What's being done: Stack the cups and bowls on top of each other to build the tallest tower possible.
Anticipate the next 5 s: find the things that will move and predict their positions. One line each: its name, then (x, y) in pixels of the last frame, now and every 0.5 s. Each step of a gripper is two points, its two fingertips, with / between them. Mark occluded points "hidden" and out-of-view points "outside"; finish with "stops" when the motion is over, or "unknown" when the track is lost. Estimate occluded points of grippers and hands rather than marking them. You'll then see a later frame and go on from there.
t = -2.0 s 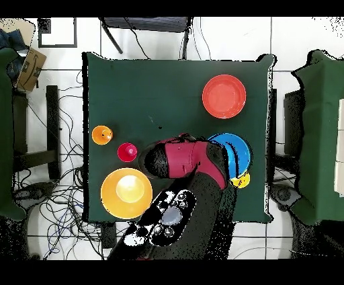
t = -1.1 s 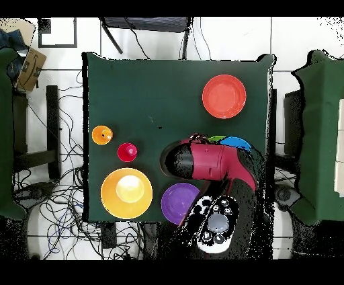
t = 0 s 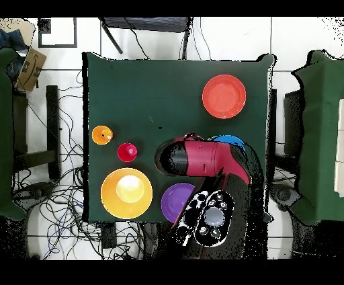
blue bowl: (226, 158) (225, 159) (225, 159) (223, 160) (221, 161) (223, 163) (227, 165) (228, 166) (228, 165) (224, 162) (224, 162)
gripper: (211, 141)/(211, 141) (211, 142)/(211, 142) (211, 142)/(211, 142) (210, 143)/(210, 143) (208, 145)/(208, 145) (206, 148)/(206, 148) (210, 150)/(210, 150) (212, 150)/(212, 150) (212, 150)/(212, 150) (207, 146)/(216, 150) (206, 146)/(217, 150)

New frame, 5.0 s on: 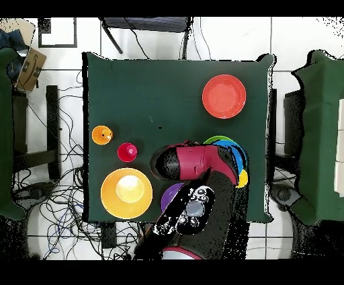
gripper: (206, 146)/(217, 150) (207, 145)/(217, 150) (207, 142)/(218, 147) (207, 140)/(218, 144) (206, 136)/(217, 141) (203, 125)/(214, 130) (198, 109)/(209, 113) (192, 102)/(203, 105) (182, 97)/(193, 99) (177, 85)/(188, 85) (174, 75)/(185, 73)

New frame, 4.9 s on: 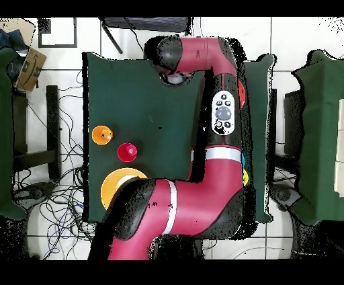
gripper: (175, 77)/(186, 75) (174, 68)/(185, 67) (180, 65)/(191, 64) (196, 64)/(207, 63) (208, 71)/(219, 70) (207, 81)/(218, 79) (207, 89)/(217, 87) (207, 93)/(217, 92) (200, 92)/(211, 90) (195, 91)/(205, 90) (191, 96)/(201, 93)

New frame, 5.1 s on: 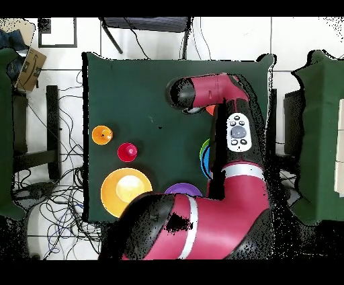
gripper: (193, 97)/(203, 93) (201, 97)/(211, 93) (210, 98)/(219, 94) (208, 98)/(218, 94) (203, 100)/(213, 97) (199, 100)/(209, 97) (199, 100)/(208, 96) (202, 104)/(211, 101) (203, 112)/(212, 110) (210, 109)/(210, 109) (209, 109)/(209, 109)

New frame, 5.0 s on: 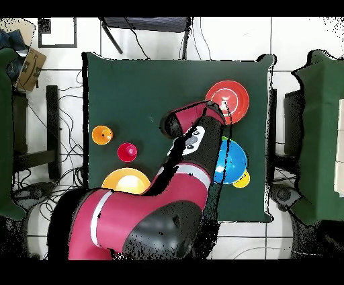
red bowl: (227, 103) (229, 101) (236, 98) (230, 101) (229, 111) (230, 119) (229, 133) (228, 139) (228, 140) (227, 141) (225, 145)
gripper: (209, 109)/(209, 109) (210, 106)/(210, 106) (213, 101)/(213, 101) (207, 101)/(207, 101) (205, 106)/(205, 106) (207, 111)/(207, 111) (204, 127)/(204, 127) (203, 134)/(203, 134) (203, 134)/(203, 134) (202, 134)/(202, 134) (201, 139)/(201, 139)

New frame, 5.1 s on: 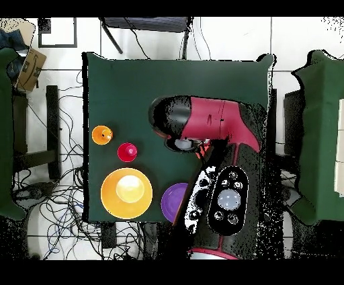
red bowl: (225, 146) (223, 153) (225, 158) (228, 161) stops
gripper: (200, 140)/(200, 140) (198, 148)/(198, 148) (200, 155)/(200, 155) (203, 159)/(203, 159) (205, 158)/(205, 158) (205, 153)/(205, 153) stops

